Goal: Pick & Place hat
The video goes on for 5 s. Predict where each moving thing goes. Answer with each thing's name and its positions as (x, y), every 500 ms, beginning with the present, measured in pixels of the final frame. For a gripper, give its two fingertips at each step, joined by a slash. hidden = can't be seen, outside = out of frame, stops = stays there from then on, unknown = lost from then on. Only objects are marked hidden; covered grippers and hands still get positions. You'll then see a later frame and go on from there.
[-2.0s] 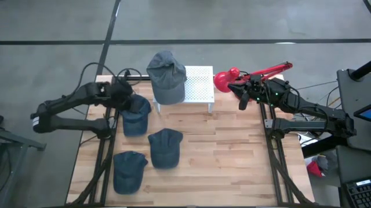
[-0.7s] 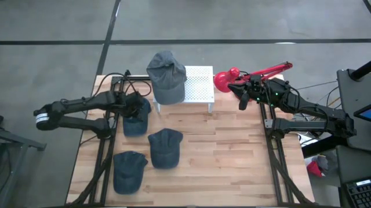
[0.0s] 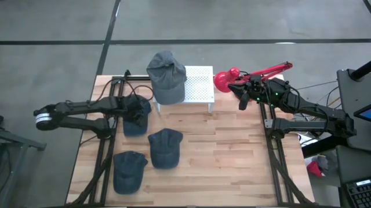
dark blue cap: (136, 115) (134, 115) (132, 114) (128, 116) (131, 122) (147, 134) (163, 146) (189, 141) (201, 129) (204, 122) (205, 115)
robot's left gripper: (134, 116)/(141, 120) (132, 118)/(138, 122) (137, 120)/(137, 120) (132, 116)/(133, 116) (131, 124)/(131, 124) (141, 139)/(141, 139) (162, 151)/(162, 151) (192, 141)/(192, 141) (203, 131)/(203, 131) (206, 123)/(206, 123) (205, 122)/(205, 122)
robot's right gripper: (227, 86)/(227, 85) (227, 86)/(227, 85) (227, 86)/(227, 85) (227, 86)/(227, 85) (227, 86)/(227, 85) (227, 87)/(227, 86) (225, 92)/(225, 92) (225, 92)/(225, 92) (225, 102)/(225, 102) (226, 101)/(226, 100) (228, 105)/(227, 101)

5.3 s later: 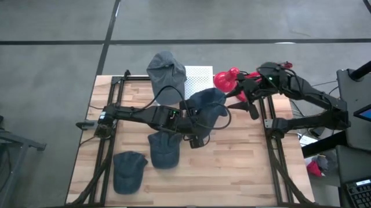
dark blue cap: (206, 112) (207, 108) (207, 106) (208, 106) (212, 101) (216, 99) (215, 96) (211, 94) (206, 88) (202, 81) (202, 81)
robot's left gripper: (202, 122)/(202, 122) (201, 121)/(201, 121) (202, 115)/(202, 115) (205, 116)/(205, 116) (207, 115)/(208, 116) (205, 119)/(206, 121) (201, 126)/(202, 129) (195, 129)/(196, 131) (183, 115)/(183, 117) (168, 107)/(169, 110) (158, 99)/(159, 101)
robot's right gripper: (227, 108)/(224, 99) (219, 112)/(215, 100) (216, 116)/(211, 103) (213, 112)/(210, 103) (214, 107)/(214, 107) (221, 105)/(221, 105) (221, 104)/(221, 104) (222, 97)/(222, 97) (213, 94)/(213, 94) (212, 81)/(212, 81) (210, 80)/(210, 80)

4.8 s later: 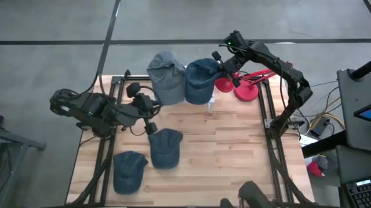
robot's left gripper: (161, 101)/(162, 103) (156, 98)/(157, 100) (156, 95)/(156, 96) (154, 93)/(155, 95) (155, 93)/(156, 95) (156, 93)/(156, 95) stops
robot's right gripper: (210, 81)/(210, 81) (209, 81)/(209, 81) (208, 81)/(208, 81) (209, 83)/(209, 83) (209, 83)/(209, 83) (208, 82)/(207, 79) (208, 81)/(206, 79) (208, 82)/(205, 78) (209, 73)/(208, 68) (209, 69)/(209, 65) (207, 67)/(207, 65)

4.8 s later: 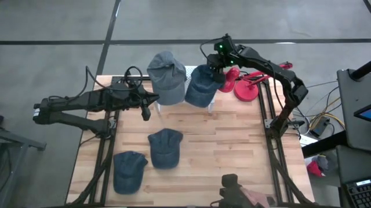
robot's left gripper: (158, 94)/(159, 96) (158, 94)/(159, 96) (158, 94)/(159, 96) (158, 94)/(159, 96) (158, 94)/(159, 96) (158, 94)/(159, 96) (158, 94)/(159, 96) (159, 95)/(159, 96) (158, 101)/(158, 103) (150, 108)/(150, 109) (145, 116)/(145, 118)
robot's right gripper: (208, 67)/(208, 65) (211, 67)/(211, 65) (221, 84)/(221, 82) (219, 83)/(219, 81) (212, 79)/(212, 77) (208, 77)/(208, 75) (210, 75)/(210, 73) (210, 80)/(209, 77) (210, 100)/(209, 98) (204, 116)/(202, 114) (194, 134)/(194, 131)

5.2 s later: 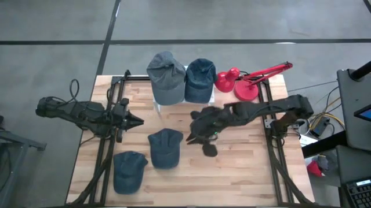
dark blue cap: (165, 148) (165, 148) (165, 148) (165, 148) (162, 149) (167, 147) (181, 145) (191, 147) (196, 149) (199, 118) (204, 78)
robot's left gripper: (143, 120)/(143, 122) (139, 121)/(139, 123) (134, 120)/(133, 122) stops
robot's right gripper: (188, 144)/(187, 142) (178, 149)/(178, 147) (171, 149)/(174, 142) (173, 146)/(178, 140) (170, 147)/(175, 141) (174, 146)/(179, 140) (197, 144)/(198, 142) (201, 141)/(201, 141) (204, 140)/(204, 140) (208, 112)/(209, 112) (220, 72)/(220, 72)

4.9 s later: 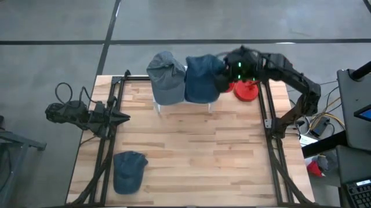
robot's left gripper: (133, 119)/(132, 121) (133, 119)/(132, 121) (133, 119)/(132, 121) (133, 119)/(132, 121) (133, 119)/(132, 121) (133, 119)/(132, 121) (136, 124)/(136, 126) (132, 151)/(132, 152) (128, 161)/(129, 161) (138, 160)/(140, 160) (138, 162)/(139, 163)
robot's right gripper: (219, 75)/(219, 75) (218, 70)/(218, 70) (213, 75)/(213, 75) (212, 75)/(212, 75) (211, 78)/(214, 75) (220, 78)/(225, 75) (228, 76)/(231, 72) (232, 85)/(235, 81) stops

